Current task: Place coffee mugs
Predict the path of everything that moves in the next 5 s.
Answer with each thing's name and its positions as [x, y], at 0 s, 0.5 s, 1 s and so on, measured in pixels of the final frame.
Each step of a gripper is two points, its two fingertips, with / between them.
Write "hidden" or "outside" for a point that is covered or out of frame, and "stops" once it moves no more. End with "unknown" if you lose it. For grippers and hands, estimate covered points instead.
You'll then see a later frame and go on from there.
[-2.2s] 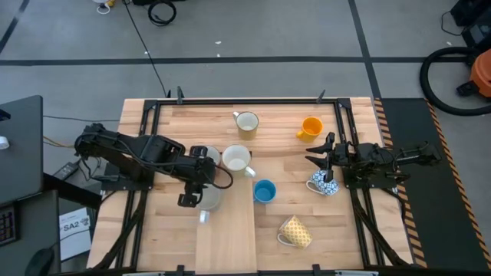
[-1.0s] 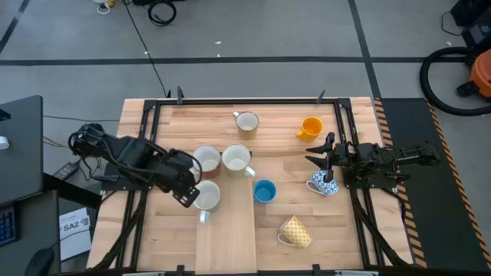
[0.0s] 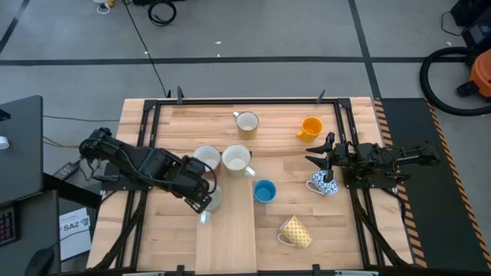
robot's left gripper: [193, 191]/[197, 195] [196, 183]/[197, 183] [199, 175]/[199, 176] [198, 176]/[199, 177] [197, 174]/[201, 179] [197, 175]/[200, 180] [175, 148]/[176, 153] [166, 149]/[168, 154] [171, 154]/[173, 158] stops
robot's right gripper: [305, 156]/[305, 150] [305, 156]/[305, 150] [305, 156]/[305, 150] [305, 156]/[305, 150] [305, 156]/[305, 150] [305, 156]/[305, 150] [305, 156]/[306, 150] [313, 142]/[313, 137] [295, 121]/[298, 118] [267, 108]/[271, 106] [257, 113]/[260, 111]

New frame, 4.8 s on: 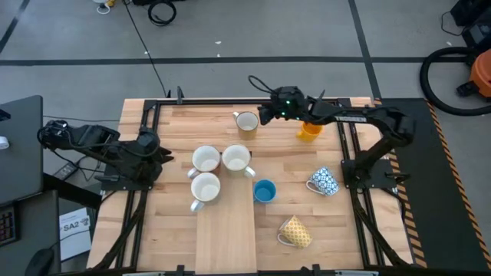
yellow mug with white handle: [246, 126] [246, 126] [246, 126] [247, 126] [248, 129] [260, 133] [272, 137] [275, 138] stops
robot's right gripper: [257, 109]/[261, 107] [256, 116]/[260, 114] [255, 120]/[259, 118] [256, 120]/[258, 119] [258, 118]/[259, 118] [267, 116]/[267, 116] [278, 127]/[278, 126] [276, 129]/[277, 128] [275, 128]/[275, 126] [275, 126]/[276, 120] [268, 116]/[270, 111]

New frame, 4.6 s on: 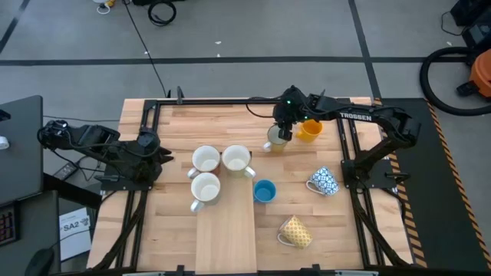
yellow mug with white handle: [277, 139] [277, 139] [277, 139] [278, 139] [278, 139] [279, 142] [281, 148] stops
robot's right gripper: [274, 124]/[275, 118] [268, 116]/[271, 111] [287, 128]/[293, 126] [289, 132]/[295, 132] [286, 136]/[292, 135] [288, 138]/[291, 137] [289, 137]/[289, 137] [285, 140]/[285, 140] [280, 138]/[280, 135] [279, 140]/[281, 133] [273, 134]/[275, 127]

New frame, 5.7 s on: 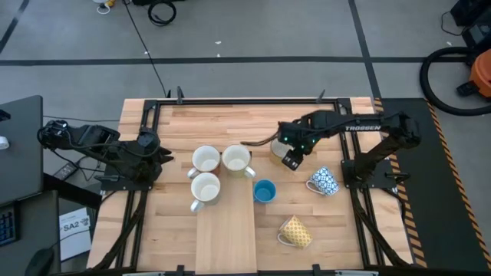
yellow mug with white handle: [281, 151] [281, 151] [281, 151] [280, 150] [280, 149] [279, 151] [279, 156] [278, 179] [266, 195] [254, 202] [245, 199]
robot's right gripper: [293, 159]/[298, 153] [292, 160]/[298, 153] [289, 161]/[294, 155] [289, 159]/[294, 155] [290, 158]/[293, 156] [288, 158]/[290, 156] [292, 161]/[294, 159] [295, 190]/[297, 188] [277, 213]/[279, 210] [267, 205]/[268, 202] [260, 204]/[260, 200]

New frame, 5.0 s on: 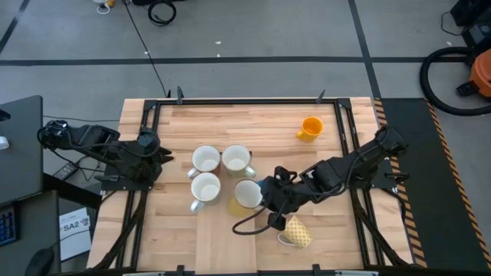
yellow mug with white handle: [245, 199] [244, 199] [241, 196] [240, 193] stops
robot's right gripper: [260, 204]/[260, 200] [258, 204]/[258, 200] [255, 199]/[255, 195] [255, 196]/[255, 192] [255, 193]/[255, 189] [254, 194]/[254, 189] [253, 194]/[254, 188] [253, 196]/[254, 187] [254, 196]/[254, 188] [261, 196]/[260, 187] [281, 167]/[281, 158]

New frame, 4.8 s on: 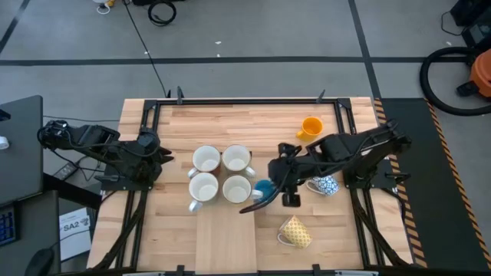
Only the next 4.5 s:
robot's right gripper: [273, 184]/[273, 175] [289, 151]/[291, 143] [306, 136]/[309, 129] [300, 135]/[303, 129] [305, 130]/[307, 124] [309, 137]/[311, 131] [307, 138]/[310, 132] [308, 137]/[309, 135] [307, 139]/[307, 138] [308, 142]/[309, 141]

